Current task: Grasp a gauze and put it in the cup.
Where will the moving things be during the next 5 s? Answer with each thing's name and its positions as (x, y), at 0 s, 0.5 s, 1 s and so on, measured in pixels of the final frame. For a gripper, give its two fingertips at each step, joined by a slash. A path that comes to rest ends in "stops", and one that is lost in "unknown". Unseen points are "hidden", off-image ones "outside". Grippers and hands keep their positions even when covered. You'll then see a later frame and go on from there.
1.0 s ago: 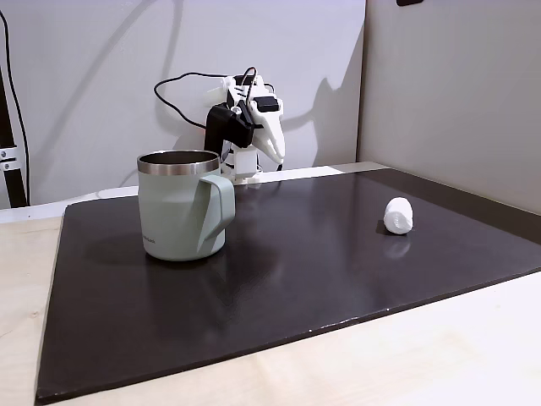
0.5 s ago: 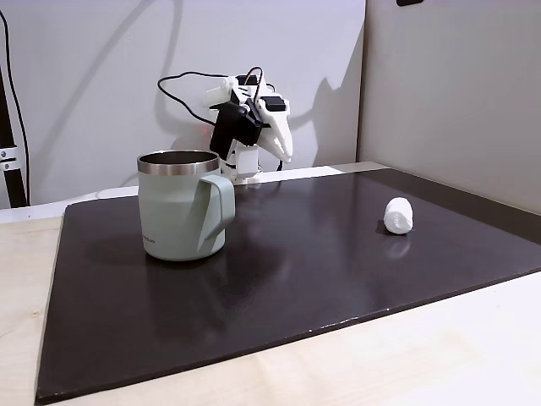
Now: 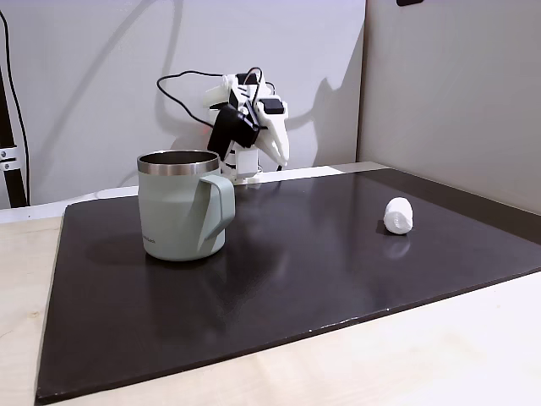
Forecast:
white gauze roll: (398, 216) (398, 216) (398, 216) (398, 216) (396, 216) (387, 215) (361, 203) (285, 151) (209, 98) (165, 82) (168, 119)
white robot gripper: (282, 166)/(286, 163) (309, 163)/(328, 159) (335, 160)/(371, 154) (358, 167)/(407, 162) (365, 210)/(413, 211) (369, 219)/(402, 221) (353, 209)/(373, 211) (286, 160)/(299, 163) (220, 112)/(226, 116) (182, 97)/(184, 102) (185, 131)/(188, 137)

